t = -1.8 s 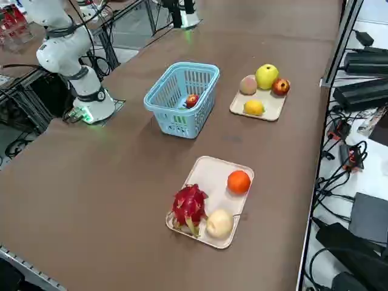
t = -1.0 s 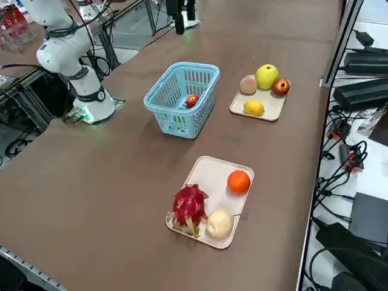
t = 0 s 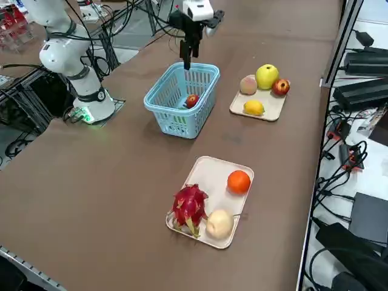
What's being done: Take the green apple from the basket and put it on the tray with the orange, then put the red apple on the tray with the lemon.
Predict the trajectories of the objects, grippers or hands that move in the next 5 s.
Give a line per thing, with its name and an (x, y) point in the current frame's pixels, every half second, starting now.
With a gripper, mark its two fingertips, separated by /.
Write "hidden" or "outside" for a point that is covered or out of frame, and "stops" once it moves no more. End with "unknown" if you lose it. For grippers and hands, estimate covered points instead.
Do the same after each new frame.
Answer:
green apple: (180, 118) (180, 118) (180, 118) (180, 118) (180, 118) (180, 118) (180, 118) (181, 114) (184, 98) (187, 83) (202, 97)
gripper: (186, 69)/(195, 57) (178, 88)/(186, 76) (178, 101)/(185, 89) (177, 110)/(184, 99) (180, 115)/(187, 103) (179, 120)/(186, 108) (179, 123)/(186, 111) (181, 124)/(186, 115) (184, 120)/(190, 112) (183, 90)/(191, 82) (196, 59)/(204, 52)

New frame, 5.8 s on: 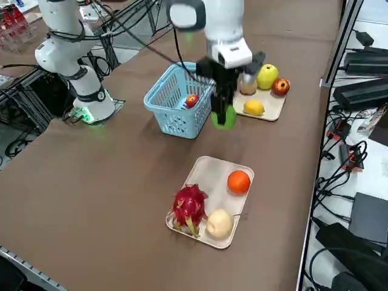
green apple: (224, 117) (217, 151) (212, 170) (207, 173) stops
gripper: (221, 125)/(229, 113) (217, 167)/(224, 155) (206, 178)/(214, 166) (203, 176)/(214, 159) (200, 133)/(212, 116) (197, 77)/(209, 64) (185, 69)/(197, 58) (182, 82)/(193, 70) (186, 93)/(196, 81) (188, 99)/(198, 87) (189, 102)/(199, 90)

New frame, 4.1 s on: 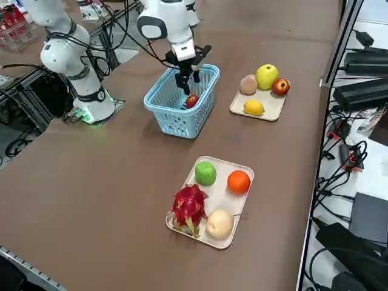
small red apple: (193, 102) (193, 102) (193, 102) (193, 102) (193, 102) (193, 102) (193, 102) (190, 89) (194, 68) (201, 45) (223, 58)
gripper: (187, 95)/(197, 83) (188, 100)/(199, 88) (189, 103)/(199, 92) (187, 106)/(198, 95) (187, 108)/(198, 97) (189, 108)/(198, 97) (189, 108)/(198, 98) (185, 97)/(195, 87) (182, 74)/(193, 64) (194, 48)/(208, 38) (227, 58)/(241, 48)

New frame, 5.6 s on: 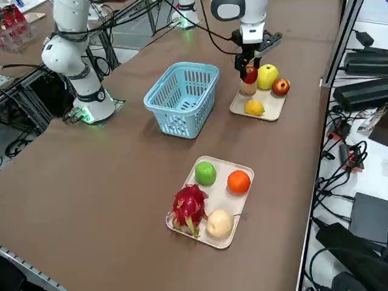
small red apple: (249, 75) (251, 83) (252, 91) (251, 95) (249, 96) stops
gripper: (243, 78)/(256, 69) (245, 88)/(258, 79) (247, 97)/(258, 89) (248, 97)/(260, 87) (245, 96)/(257, 87) (245, 96)/(258, 86) (244, 91)/(257, 82) (236, 80)/(250, 70) (220, 86)/(234, 73) (197, 98)/(212, 82) (187, 91)/(201, 75)

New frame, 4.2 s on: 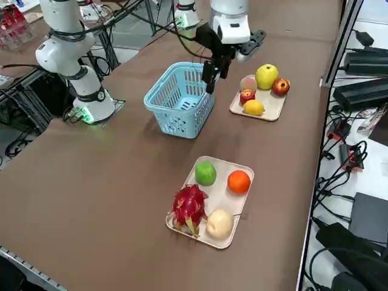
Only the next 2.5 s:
gripper: (210, 91)/(224, 77) (189, 99)/(203, 83) (189, 79)/(203, 61) (188, 56)/(203, 38) (182, 47)/(196, 32) (175, 43)/(186, 29)

